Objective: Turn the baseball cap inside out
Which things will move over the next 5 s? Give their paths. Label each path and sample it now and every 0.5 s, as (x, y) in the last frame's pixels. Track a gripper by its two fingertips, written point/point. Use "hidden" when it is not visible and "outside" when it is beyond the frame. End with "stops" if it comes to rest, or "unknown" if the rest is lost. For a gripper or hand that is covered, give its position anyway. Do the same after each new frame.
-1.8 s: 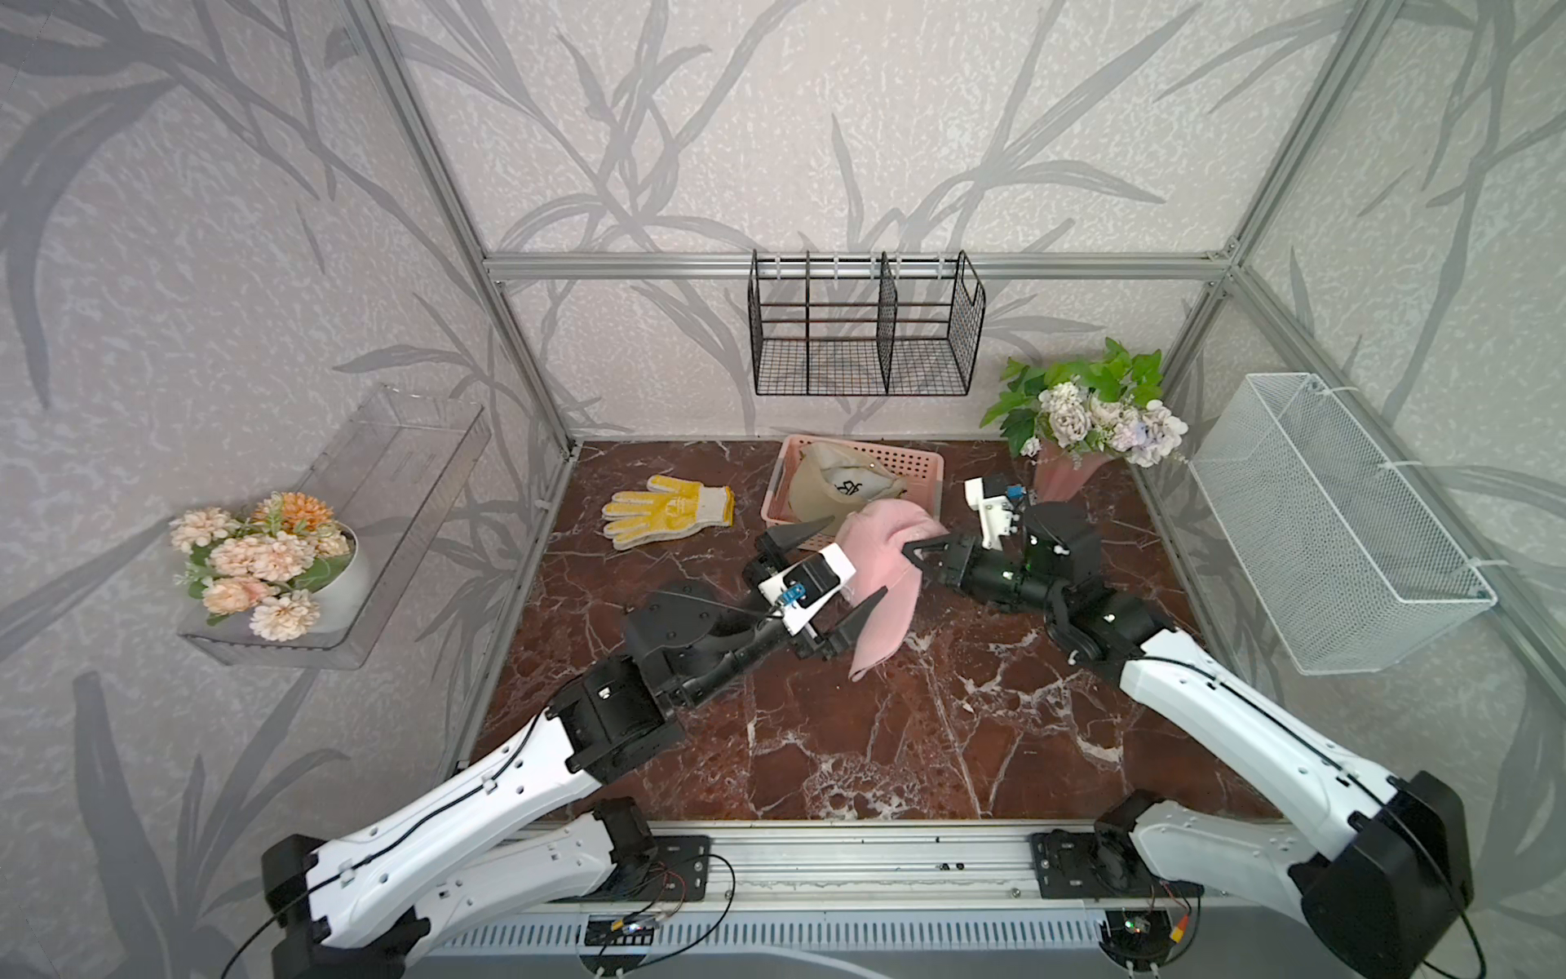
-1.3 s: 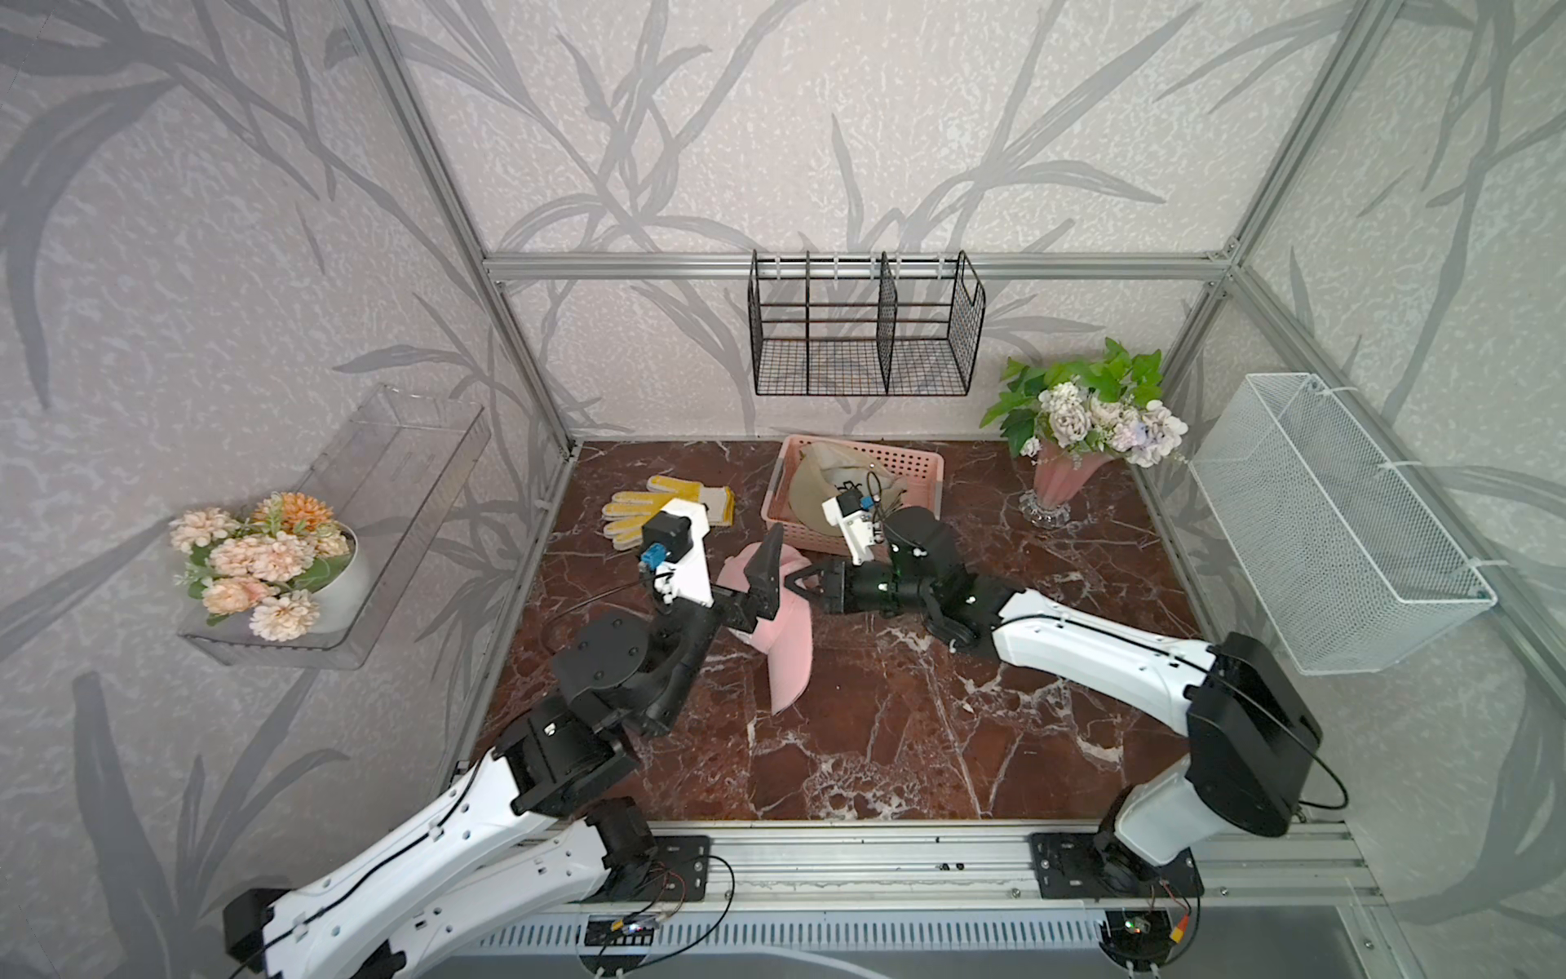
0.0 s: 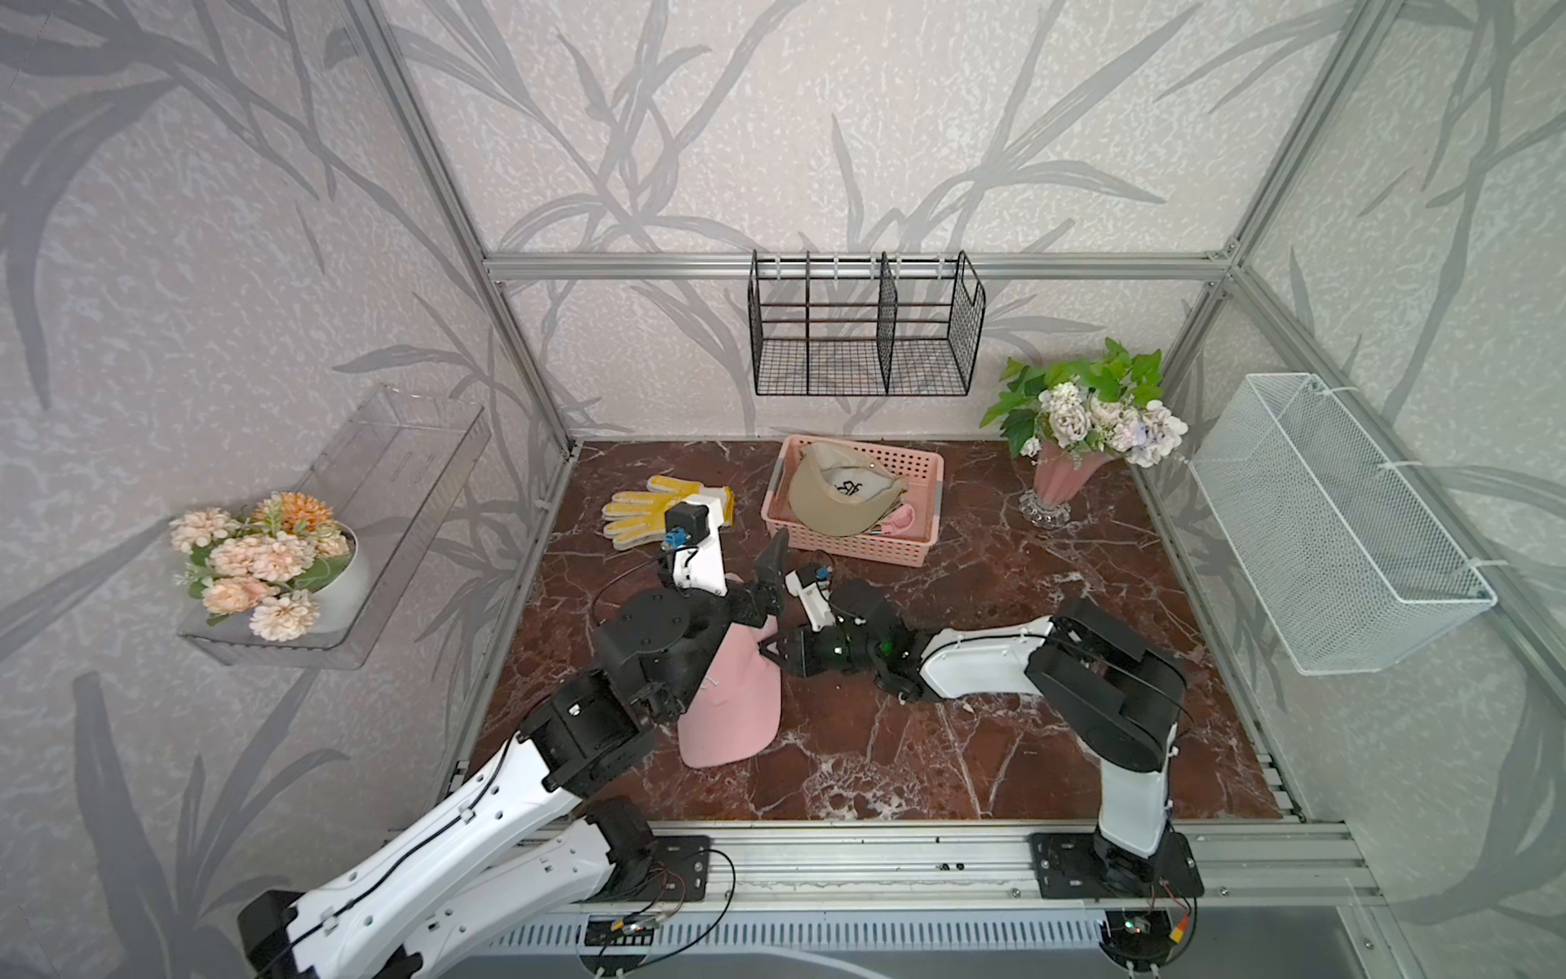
pink baseball cap: (722, 678) (694, 690) stops
beige baseball cap with black letter: (844, 487) (844, 487) (844, 487) (844, 487) (844, 487) (847, 487) (849, 482) (876, 463) (886, 485) (900, 518) (915, 558)
robot's left gripper: (719, 521)/(784, 531) (725, 519)/(787, 528) (750, 523)/(804, 527) (765, 497)/(800, 490) (782, 500)/(804, 493) (797, 496)/(803, 495) (806, 476)/(808, 476) (828, 451)/(830, 451) (851, 478)/(853, 478) (837, 473)/(869, 470) (845, 449)/(889, 499)
robot's right gripper: (758, 648)/(767, 646) (734, 654)/(759, 647) (873, 582)/(902, 584) (962, 581)/(994, 587) (961, 586)/(994, 592) (957, 590)/(989, 595) (962, 566)/(997, 566) (943, 537)/(978, 517) (907, 551)/(937, 516) (916, 547)/(918, 543) (941, 563)/(944, 560)

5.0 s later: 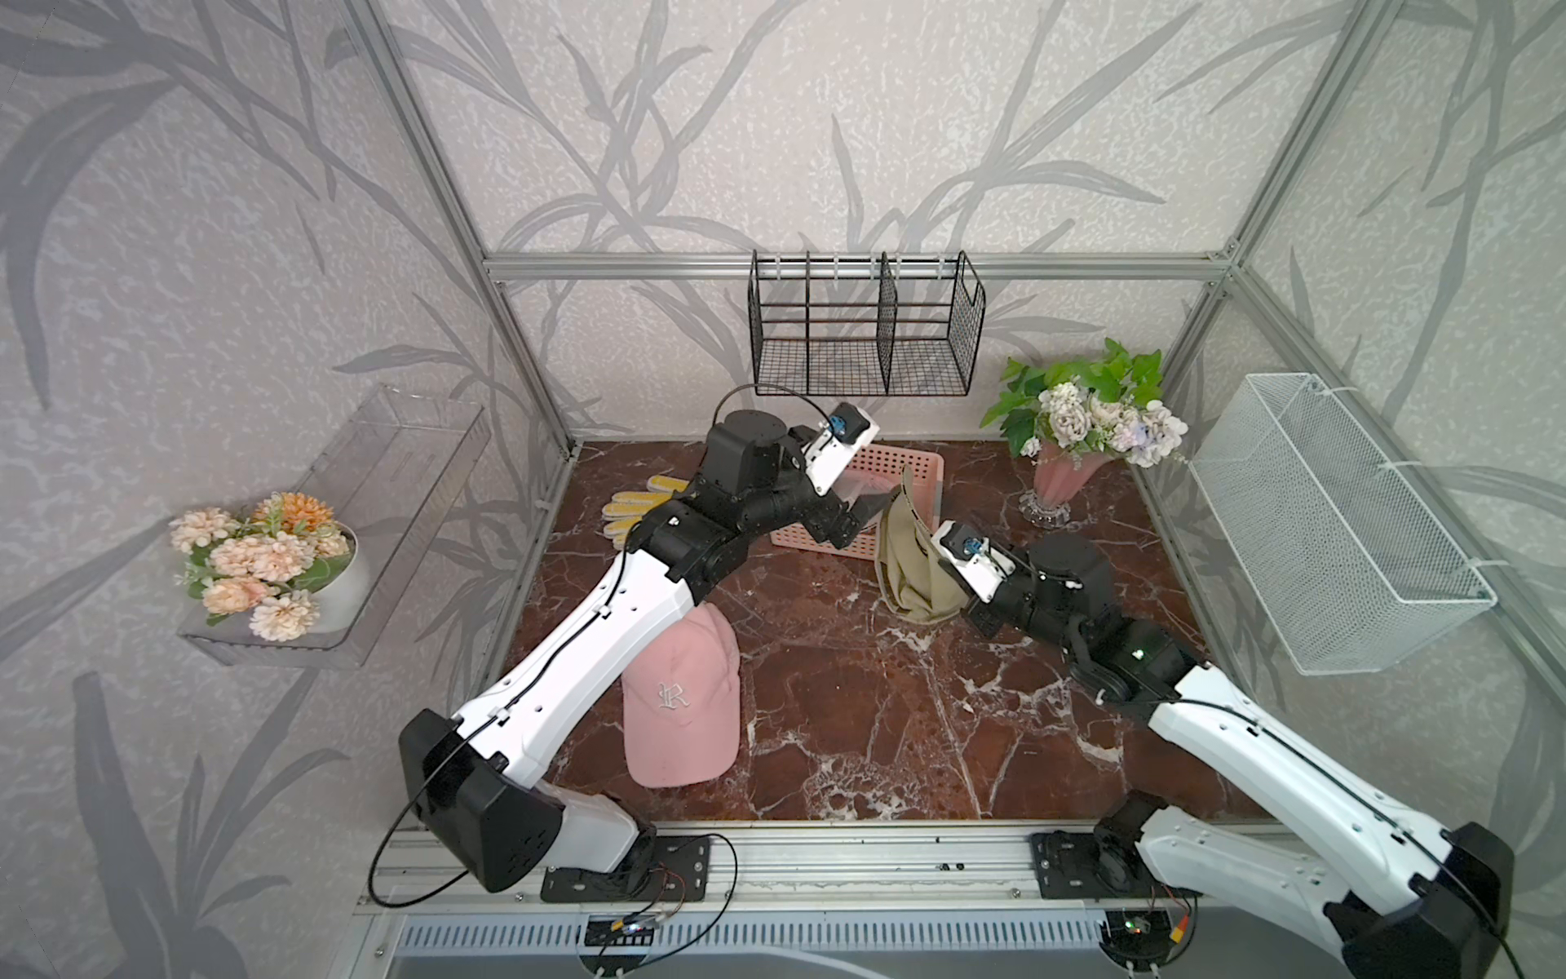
beige baseball cap with black letter: (915, 558) (915, 600) (918, 624) (930, 633) (932, 643) (930, 646) (942, 646) (944, 644) (944, 641) (943, 620) (939, 580)
robot's left gripper: (845, 449)/(889, 499) (884, 466)/(901, 540) (905, 520)/(907, 571) (899, 576)/(899, 579) (897, 577)/(897, 580) (902, 544)/(906, 586) (928, 509)/(927, 574) (936, 554)/(932, 595) (932, 581)/(932, 584) (906, 568)/(906, 571) (897, 543)/(898, 546)
robot's right gripper: (941, 563)/(944, 560) (937, 588)/(940, 585) (938, 607)/(940, 603) (953, 601)/(968, 585) (951, 598)/(965, 581) (951, 605)/(952, 603) (948, 599)/(950, 595) (951, 592)/(952, 589) (952, 593)/(954, 590) (954, 588)/(971, 568) (979, 565)/(995, 553)

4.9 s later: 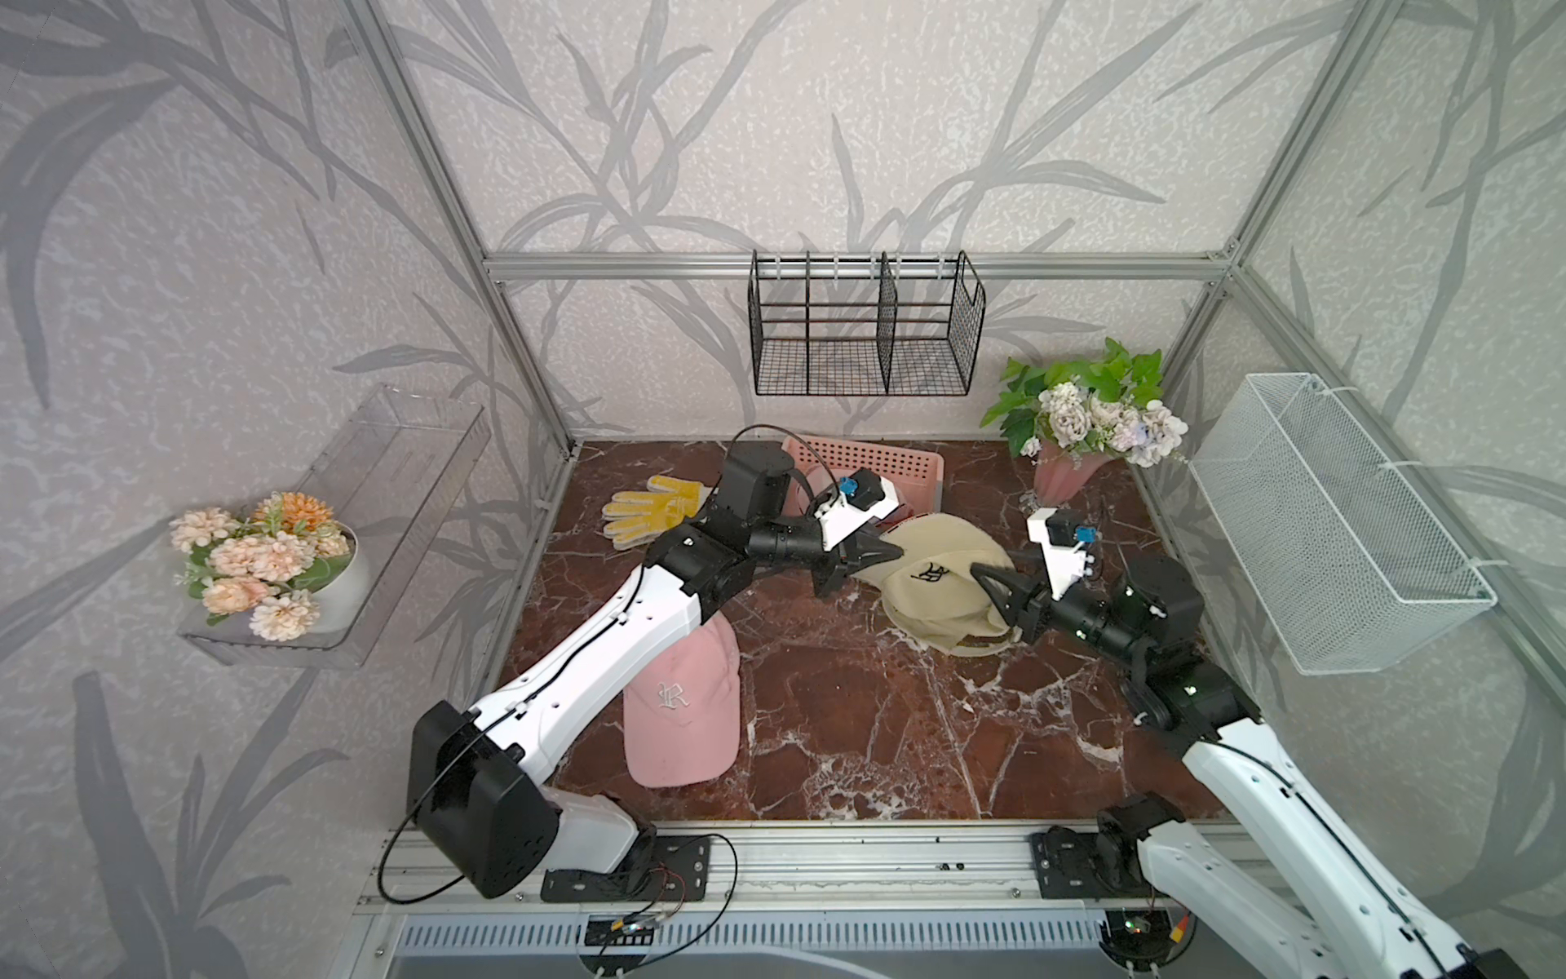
beige baseball cap with black letter: (940, 583) (937, 570) (935, 558) (934, 553) (933, 550) (932, 546) (923, 538) (912, 529) (907, 518) (912, 509) (913, 523)
robot's left gripper: (897, 546)/(898, 549) (896, 519)/(898, 522) (882, 535)/(885, 536) (882, 532)/(884, 532) (889, 532)/(891, 532) (883, 526)/(886, 526) (850, 533)/(852, 532) (838, 530)/(840, 529) (850, 500)/(851, 497) (850, 509)/(851, 507) (854, 515)/(855, 510)
robot's right gripper: (974, 568)/(991, 554) (994, 567)/(1028, 549) (990, 572)/(1023, 560) (965, 573)/(985, 572) (972, 559)/(998, 565) (957, 554)/(959, 555) (970, 563)/(971, 563) (959, 575)/(982, 566) (882, 626)/(912, 583) (888, 583)/(926, 546) (899, 562)/(909, 552)

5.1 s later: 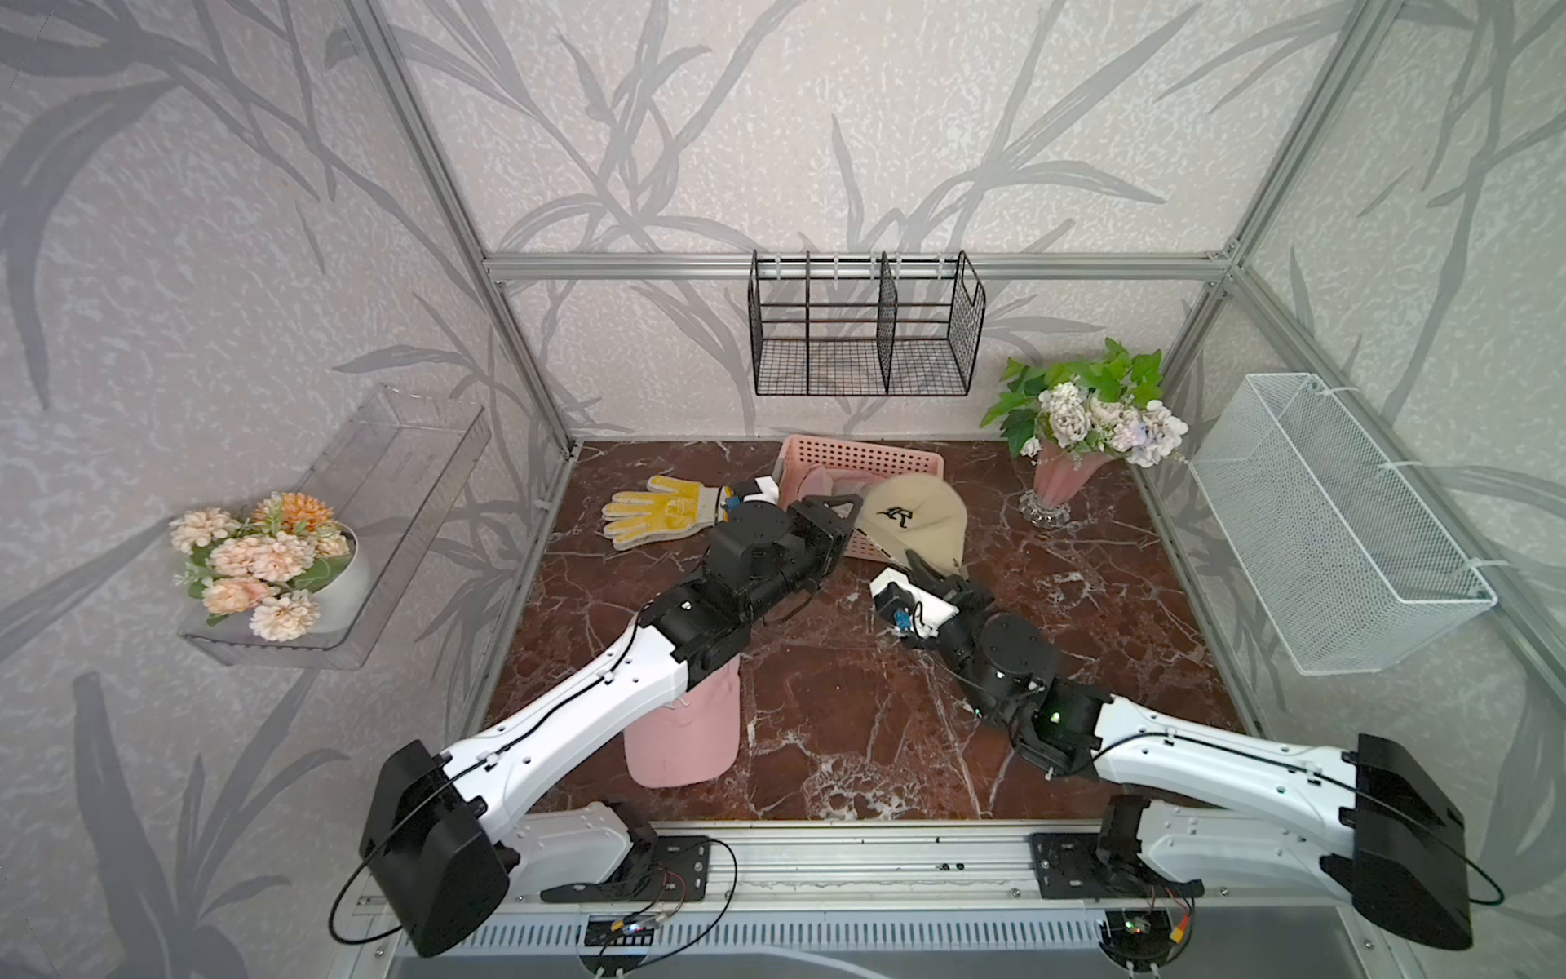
beige baseball cap with black letter: (913, 526) (913, 570) (918, 607) (918, 624) (922, 616) (927, 592) (926, 593) (926, 592) (927, 586) (929, 580) (924, 564)
robot's left gripper: (850, 525)/(859, 501) (792, 482)/(854, 476) (852, 480)/(897, 543) (895, 536)/(910, 593) (906, 574)/(906, 578) (901, 558)/(902, 562) (899, 566)/(900, 570) (901, 567)/(902, 570) (899, 559)/(901, 562) (895, 549)/(897, 552) (889, 527)/(892, 529)
robot's right gripper: (905, 557)/(907, 554) (939, 568)/(942, 565) (950, 586)/(953, 583) (942, 592)/(944, 588) (945, 587)/(953, 578) (959, 609)/(976, 595) (955, 604)/(969, 590) (985, 578)/(987, 577) (989, 577)/(995, 576) (999, 589)/(1004, 589) (984, 587)/(1024, 574)

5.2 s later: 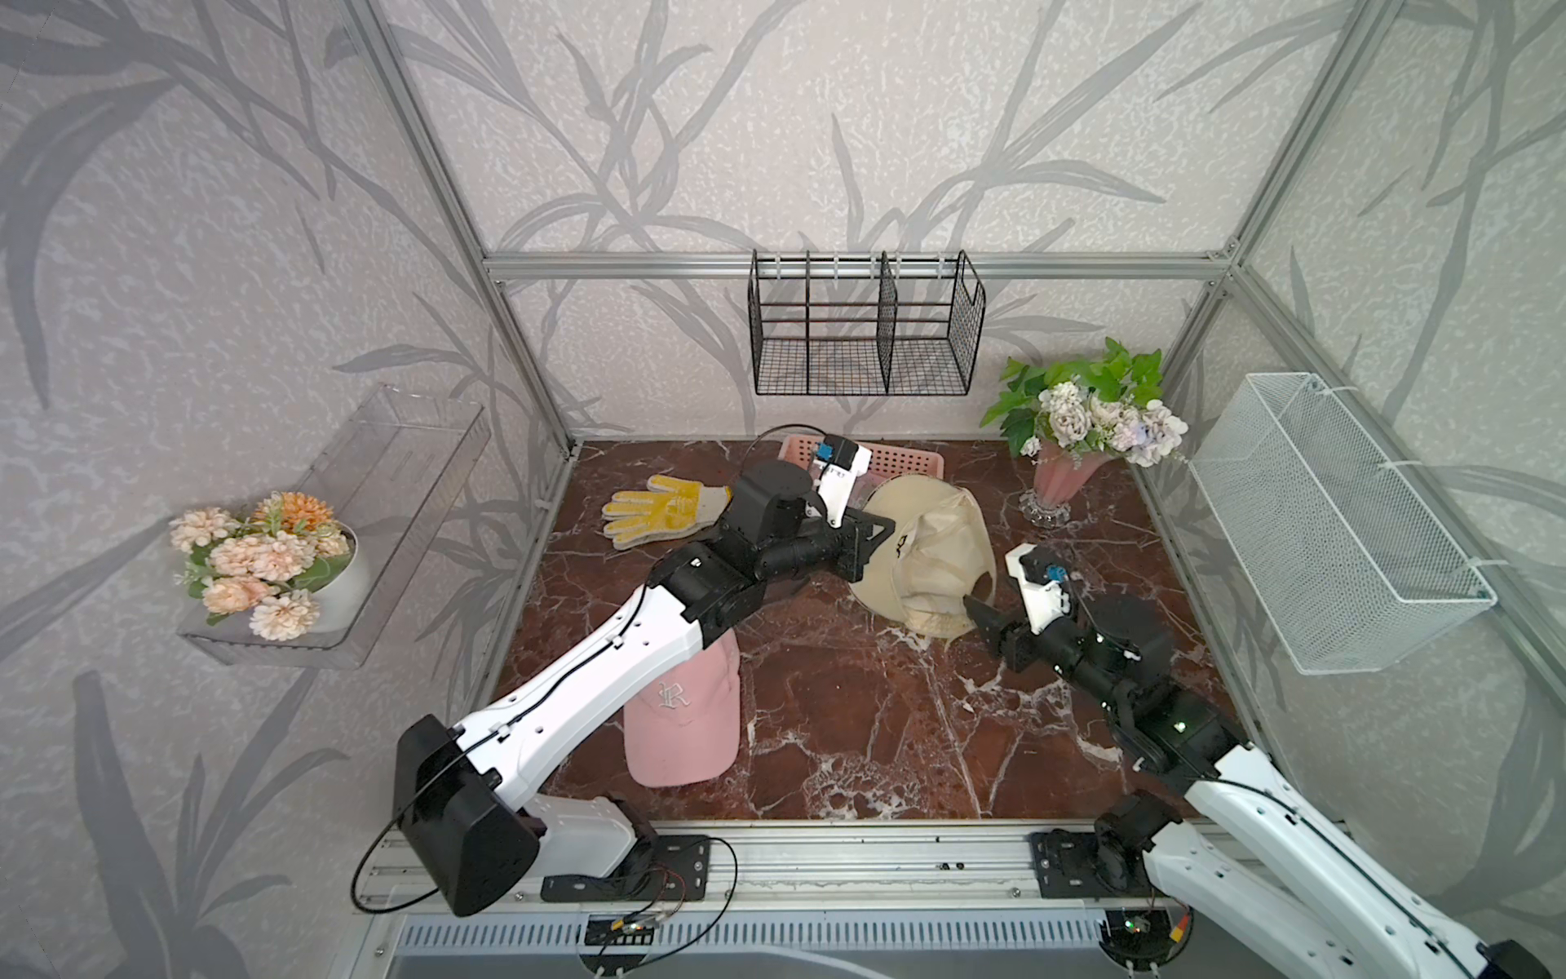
robot's left gripper: (889, 525)/(891, 526) (894, 515)/(896, 515) (900, 502)/(903, 503) (901, 508)/(903, 510) (909, 526)/(911, 528) (922, 531)/(924, 532) (912, 532)/(915, 533) (909, 532)/(911, 533) (897, 517)/(899, 517) stops
robot's right gripper: (964, 601)/(1001, 576) (915, 630)/(943, 591) (904, 625)/(910, 615) (908, 634)/(931, 601) (927, 566)/(940, 557) (908, 547)/(919, 540) (962, 522)/(971, 520) (959, 539)/(969, 536) (892, 602)/(899, 595) (925, 567)/(931, 563) (966, 549)/(971, 547)

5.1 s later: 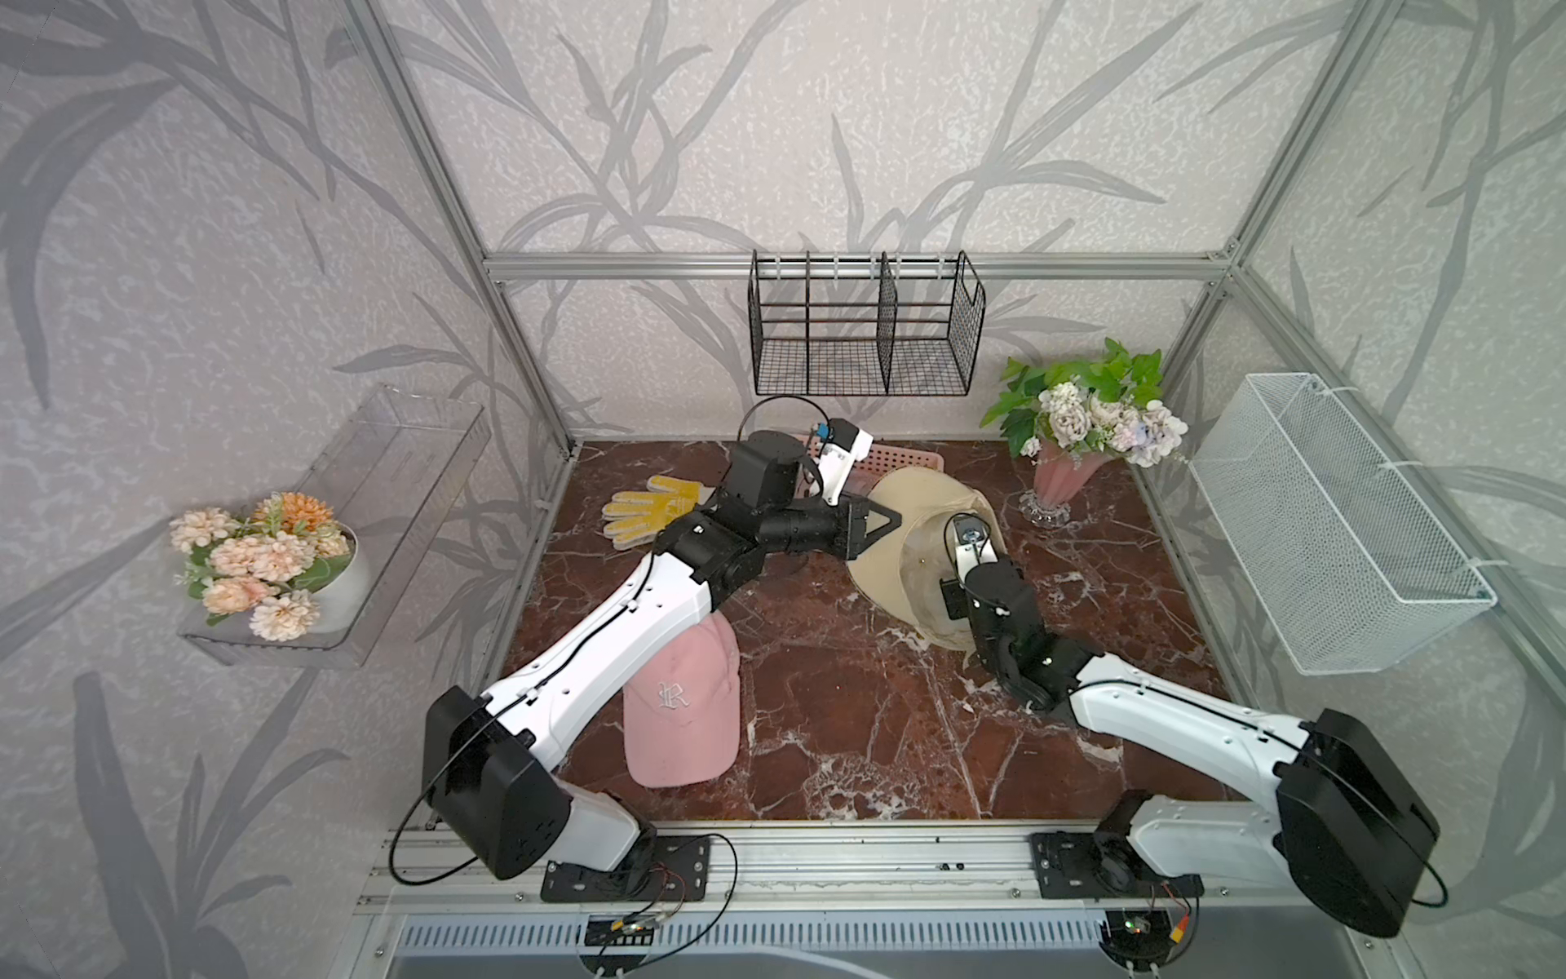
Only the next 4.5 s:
beige baseball cap with black letter: (927, 556) (903, 536) (885, 515) (889, 517) (896, 525) (896, 568) (834, 617) (817, 644) (811, 663) (805, 682)
robot's left gripper: (897, 520)/(899, 520) (871, 496)/(874, 498) (865, 526)/(867, 529) (881, 548)/(883, 552) (891, 558)/(892, 562) (855, 531)/(885, 583) (791, 512)/(840, 543) stops
robot's right gripper: (964, 547)/(973, 545) (951, 535)/(995, 524) (973, 518)/(993, 539) (959, 512)/(970, 538) (956, 522)/(960, 532) (945, 534)/(946, 536) (864, 579)/(866, 578) (847, 615)/(849, 614) (863, 636)/(865, 635) (850, 653)/(864, 648)

